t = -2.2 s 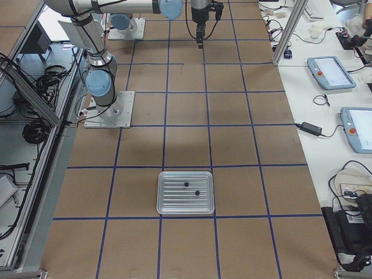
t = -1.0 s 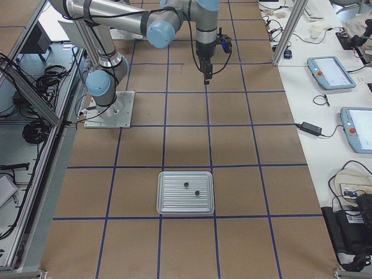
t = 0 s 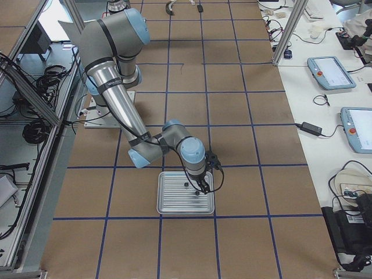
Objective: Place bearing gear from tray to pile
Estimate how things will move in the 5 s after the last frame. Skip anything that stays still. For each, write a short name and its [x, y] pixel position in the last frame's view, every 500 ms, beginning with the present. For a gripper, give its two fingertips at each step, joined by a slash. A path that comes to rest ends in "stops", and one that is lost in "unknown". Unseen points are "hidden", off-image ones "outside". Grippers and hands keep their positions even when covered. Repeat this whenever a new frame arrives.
small black bearing gear: [197, 192] hidden hidden hidden hidden [199, 97] [198, 62] hidden hidden hidden [191, 69]
robot's left gripper: outside outside outside outside outside outside outside outside outside outside/[199, 4] [199, 1]/[199, 9]
robot's right gripper: [194, 175]/[204, 190] [196, 185]/[204, 200] [195, 191]/[199, 199] [194, 189]/[197, 195] [193, 149]/[194, 155] [198, 85]/[199, 90] [197, 56]/[198, 60] [199, 51]/[199, 54] [198, 51]/[198, 55] [204, 45]/[204, 55] [201, 54]/[204, 66]

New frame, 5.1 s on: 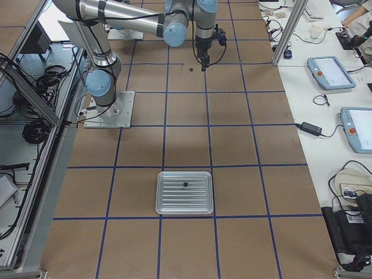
small black bearing gear: [191, 69] [191, 69] [191, 69] [191, 69] [190, 70] [189, 71] [197, 55] [207, 35] [213, 22] hidden hidden
small black bearing gear: [185, 184] [185, 184] [185, 184] [185, 184] hidden hidden hidden hidden [189, 109] [191, 70] [196, 61]
robot's left gripper: [199, 3]/[199, 11] [199, 28]/[197, 35] [194, 47]/[191, 55] [194, 58]/[190, 66] [193, 63]/[189, 70] [192, 66]/[190, 70] [194, 65]/[193, 68] [209, 42]/[208, 44] [212, 14]/[212, 15] outside outside
robot's right gripper: [200, 58]/[204, 70] [190, 98]/[197, 112] [186, 142]/[194, 156] [188, 173]/[197, 188] [184, 178]/[192, 191] [181, 179]/[188, 190] [183, 183]/[185, 187] [185, 161]/[187, 165] [186, 101]/[187, 105] [191, 67]/[191, 70] [200, 54]/[200, 57]

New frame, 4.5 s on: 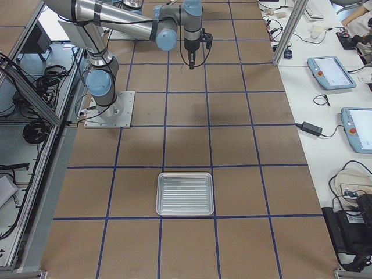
small black bearing gear: [191, 68] [196, 61] [201, 55] [201, 63] stops
robot's left gripper: outside outside [189, 1]/[189, 2] [189, 3]/[188, 4] [189, 0]/[188, 4] [202, 3]/[202, 8] [210, 19]/[209, 25] [207, 37]/[205, 44] [204, 48]/[202, 55] [204, 53]/[201, 61] [203, 57]/[200, 65]
robot's right gripper: [191, 66]/[191, 69] [200, 54]/[200, 57] [202, 51]/[201, 55] [202, 46]/[201, 57] [202, 46]/[202, 57] [199, 48]/[200, 59] [191, 46]/[191, 58] [202, 43]/[203, 54] [210, 37]/[211, 48] [208, 35]/[210, 47] [204, 37]/[206, 48]

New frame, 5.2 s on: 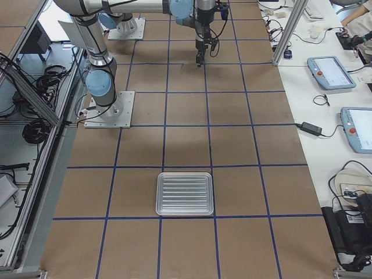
small black bearing gear: [199, 65] [202, 61] [205, 57] hidden hidden hidden hidden hidden hidden hidden hidden
robot's left gripper: [203, 59]/[200, 65] [203, 61]/[201, 64] [208, 52]/[207, 54] [213, 23]/[213, 24] [203, 2]/[203, 4] [193, 0]/[192, 2] [190, 3]/[190, 5] [190, 5]/[190, 6] [189, 5]/[189, 6] [189, 4]/[188, 7] outside/[190, 5]

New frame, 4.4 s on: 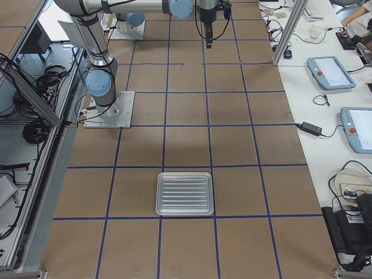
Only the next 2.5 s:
robot's left gripper: [189, 5]/[188, 6] [190, 0]/[189, 6] outside outside outside outside

